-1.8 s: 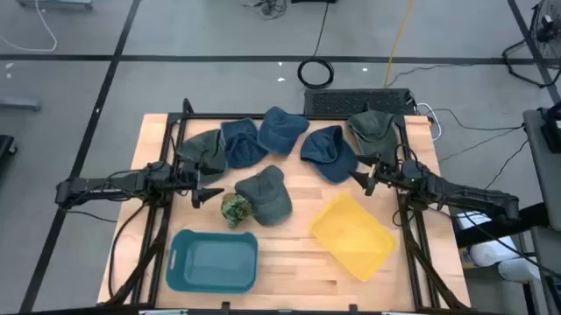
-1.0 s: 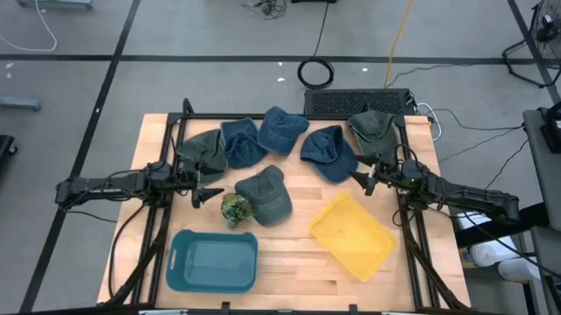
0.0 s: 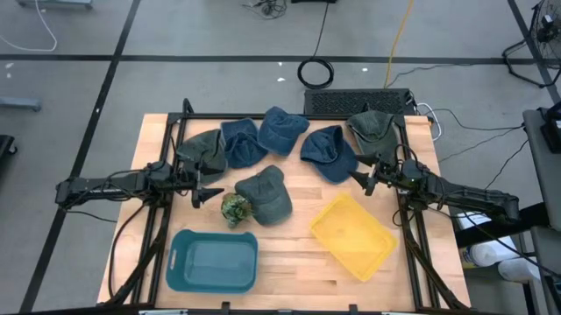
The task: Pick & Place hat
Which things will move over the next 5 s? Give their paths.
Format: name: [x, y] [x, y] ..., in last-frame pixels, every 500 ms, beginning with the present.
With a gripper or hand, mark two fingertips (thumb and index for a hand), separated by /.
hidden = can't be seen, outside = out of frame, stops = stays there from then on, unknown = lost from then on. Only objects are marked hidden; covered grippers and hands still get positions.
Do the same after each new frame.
robot's right gripper: [346, 174]/[352, 161] [346, 174]/[352, 161] [346, 174]/[352, 161] [346, 173]/[352, 160] [347, 170]/[354, 157] [347, 169]/[355, 156] [349, 159]/[357, 145] [356, 140]/[365, 126] [359, 128]/[369, 112] [353, 117]/[369, 101] [341, 120]/[362, 108]

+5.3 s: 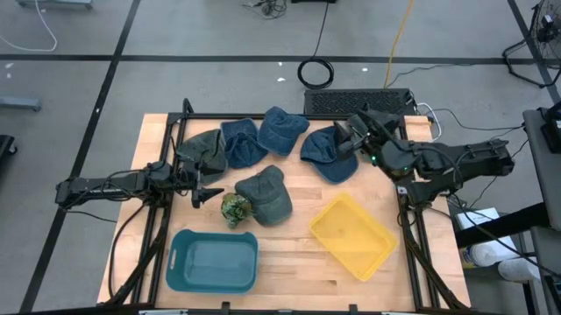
robot's right gripper: [333, 123]/[354, 112] [327, 127]/[348, 114] [334, 123]/[353, 107] [344, 113]/[364, 96] stops

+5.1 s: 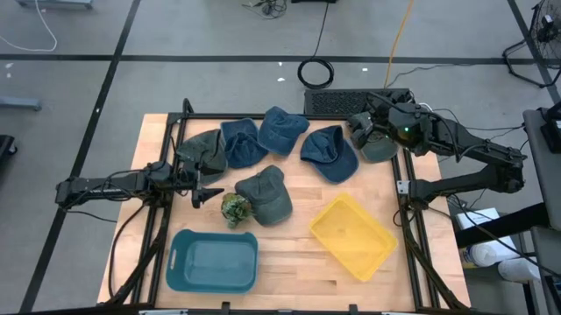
human hand: outside outside outside outside outside outside outside outside [366, 313]/[385, 305] [338, 312]/[369, 299] [337, 312]/[361, 298]
robot's right gripper: [345, 116]/[362, 99] [348, 109]/[366, 94] [351, 104]/[368, 91] [364, 106]/[381, 95] [364, 116]/[381, 109] [362, 129]/[378, 122] [353, 138]/[369, 133] [349, 143]/[364, 138] [342, 149]/[356, 144] [336, 157]/[349, 151] [339, 157]/[348, 154]

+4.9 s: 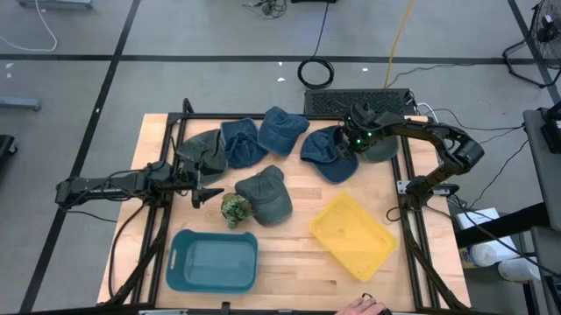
blue baseball cap: [330, 154] [330, 154] [328, 154] [330, 145] [332, 136] [338, 120] [343, 94] [339, 85] [339, 88] [339, 97] [339, 103]
robot's right gripper: [338, 157]/[348, 153] [341, 157]/[347, 154] [345, 155]/[345, 155] [345, 147]/[345, 147] [349, 137]/[349, 137] [360, 125]/[360, 125] [369, 100]/[369, 100] [367, 84]/[367, 84] [360, 89]/[360, 89] [364, 90]/[364, 90] [362, 98]/[362, 98]

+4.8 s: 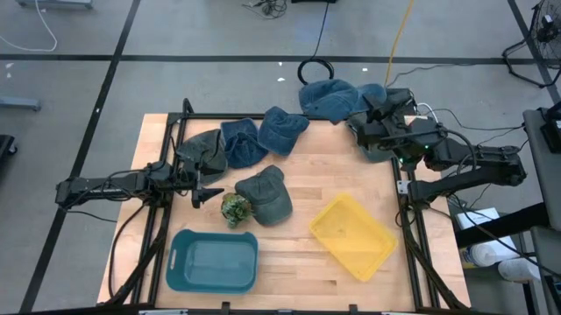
blue baseball cap: [340, 100] [337, 108] [334, 116] [336, 126] [338, 137] [340, 164] [343, 188] [348, 197] [352, 204] [349, 204] [343, 190]
robot's right gripper: [362, 96]/[362, 96] [361, 100]/[361, 100] [360, 110]/[360, 110] [371, 117]/[371, 117] [368, 129]/[368, 129] [371, 151]/[371, 151] [373, 171]/[373, 171] [376, 181]/[376, 181] [378, 184]/[378, 184] [377, 185]/[377, 185] [372, 170]/[372, 170]

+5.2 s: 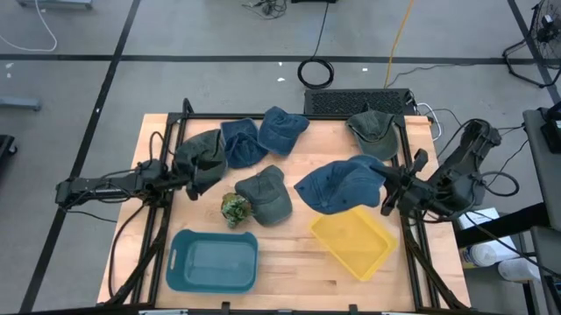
blue baseball cap: [341, 185] [329, 179] [318, 168] [303, 163] [300, 144] [308, 111] [324, 86] [326, 88] [332, 79] [314, 84] [314, 83]
robot's left gripper: [223, 163]/[222, 179] [218, 156]/[218, 174] [214, 134]/[214, 158] [227, 114]/[228, 141] [236, 106]/[232, 120] [248, 104]/[242, 105] [278, 103]/[271, 96] [305, 114]/[296, 108] [303, 101]/[298, 104] stops
robot's right gripper: [370, 168]/[370, 168] [358, 163]/[358, 163] [351, 152]/[351, 152] [335, 147]/[335, 147] [325, 134]/[325, 134] [343, 97]/[343, 97] [361, 80]/[361, 80] [359, 80]/[359, 80] [366, 72]/[366, 72] [345, 76]/[345, 76] [345, 75]/[345, 75]

